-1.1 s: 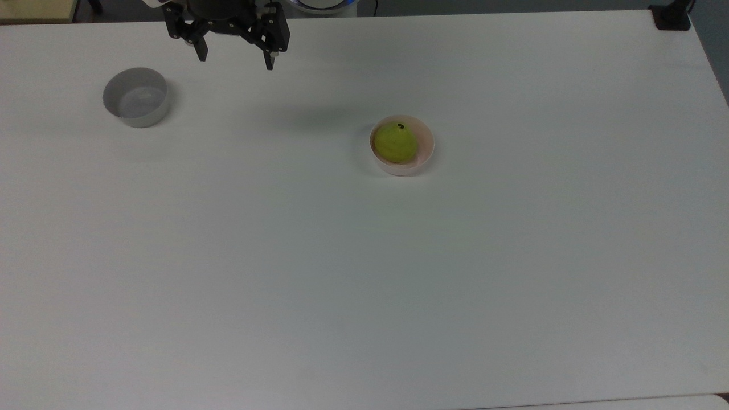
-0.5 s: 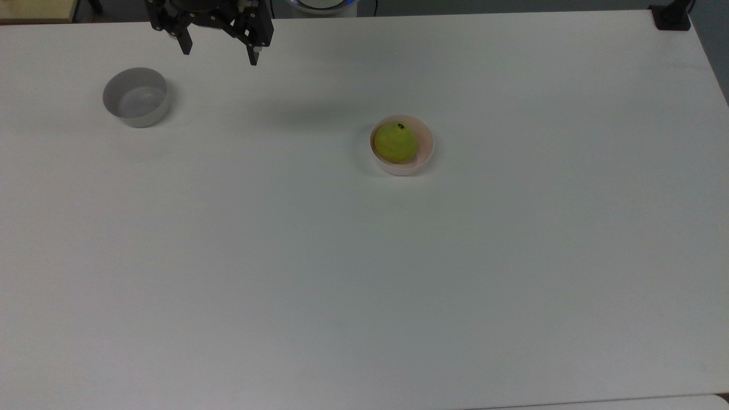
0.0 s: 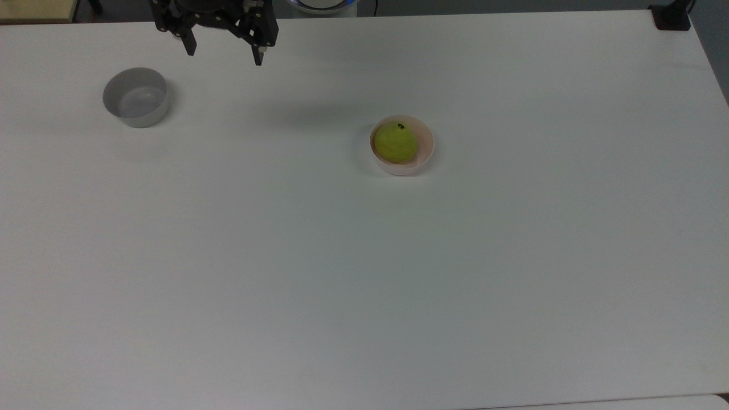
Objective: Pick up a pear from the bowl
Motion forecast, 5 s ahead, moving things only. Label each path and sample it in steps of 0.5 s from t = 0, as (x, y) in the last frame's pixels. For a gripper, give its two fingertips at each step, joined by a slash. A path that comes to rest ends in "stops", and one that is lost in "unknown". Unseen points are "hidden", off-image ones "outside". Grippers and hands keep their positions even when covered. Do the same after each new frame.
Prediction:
green pear: (396, 142) (396, 142) (396, 142) (396, 142) (396, 142) (396, 142) (397, 138) (403, 116) (391, 89) (305, 82) (262, 88)
gripper: (197, 51)/(258, 60) (294, 62)/(355, 57) (370, 60)/(427, 45) (377, 103)/(428, 84) (383, 132)/(427, 114) (379, 145)/(415, 127) (381, 146)/(408, 131) (385, 136)/(414, 120) (374, 83)/(409, 67) (279, 83)/(320, 74) (230, 81)/(272, 76)

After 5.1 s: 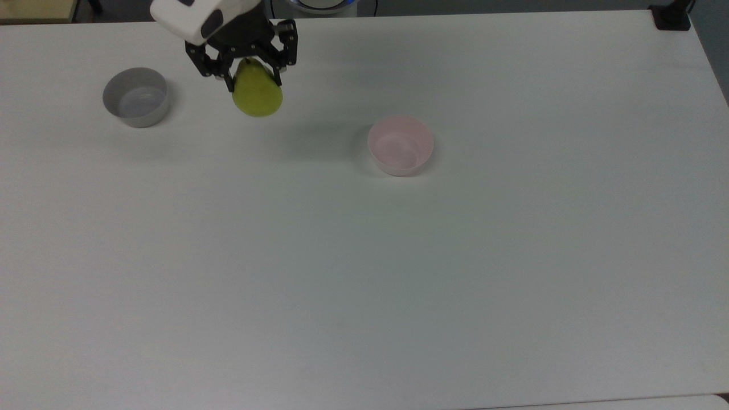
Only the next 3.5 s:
green pear: (256, 89) (265, 138) (272, 160) (280, 169) (286, 174) stops
gripper: (234, 87)/(275, 81) (246, 138)/(283, 133) (253, 158)/(288, 152) (261, 167)/(295, 161) (258, 169)/(303, 161) (241, 135)/(296, 131) (228, 66)/(289, 70) (219, 48)/(279, 60)

